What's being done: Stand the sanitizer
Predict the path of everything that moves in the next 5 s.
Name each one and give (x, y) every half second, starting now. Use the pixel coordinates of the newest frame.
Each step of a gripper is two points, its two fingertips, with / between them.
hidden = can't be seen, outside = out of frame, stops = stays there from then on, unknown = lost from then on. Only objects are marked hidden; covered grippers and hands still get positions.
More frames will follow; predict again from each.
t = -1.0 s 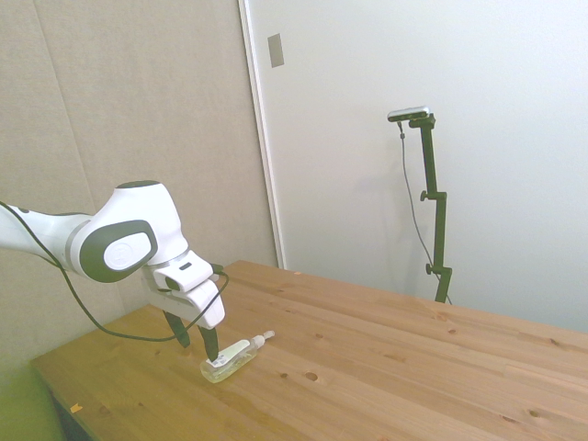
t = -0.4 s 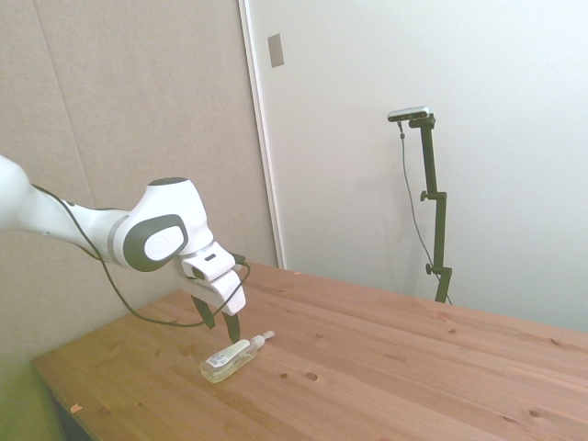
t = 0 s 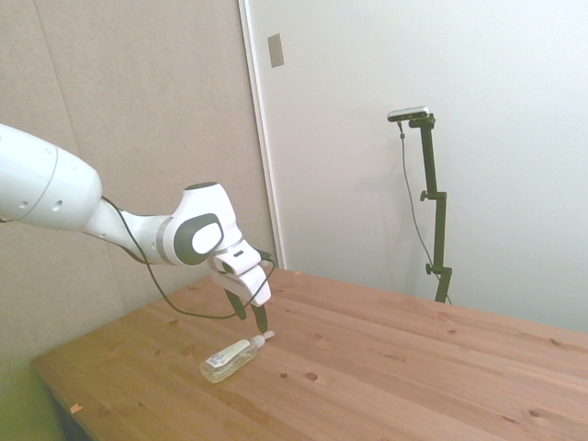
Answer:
clear sanitizer pump bottle: (234, 358) (234, 358) (234, 358) (234, 358) (236, 358) (249, 346) (283, 323) (316, 300) (329, 278) (332, 290) (331, 295)
gripper: (261, 327)/(243, 315) (274, 339)/(257, 326) (279, 345)/(261, 332) (278, 346)/(264, 336) (273, 343)/(269, 340) (283, 324)/(282, 323) (299, 273)/(299, 273) (320, 262)/(320, 262) (328, 245)/(328, 245) (332, 257)/(331, 257) (331, 263)/(331, 262)

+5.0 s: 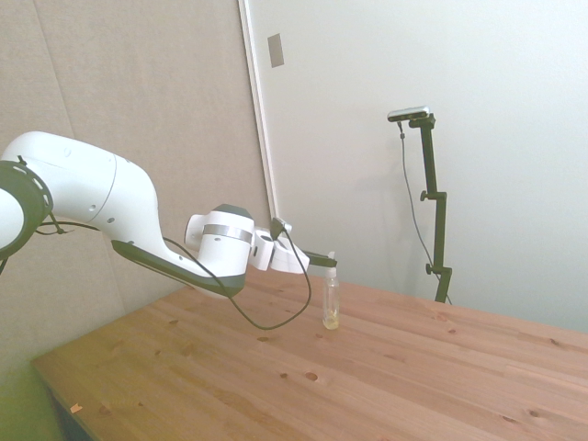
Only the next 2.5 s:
gripper: (331, 263)/(331, 262) (331, 264)/(327, 261) (329, 274)/(322, 267) (304, 286)/(293, 273) (279, 293)/(267, 282) (274, 273)/(255, 266)

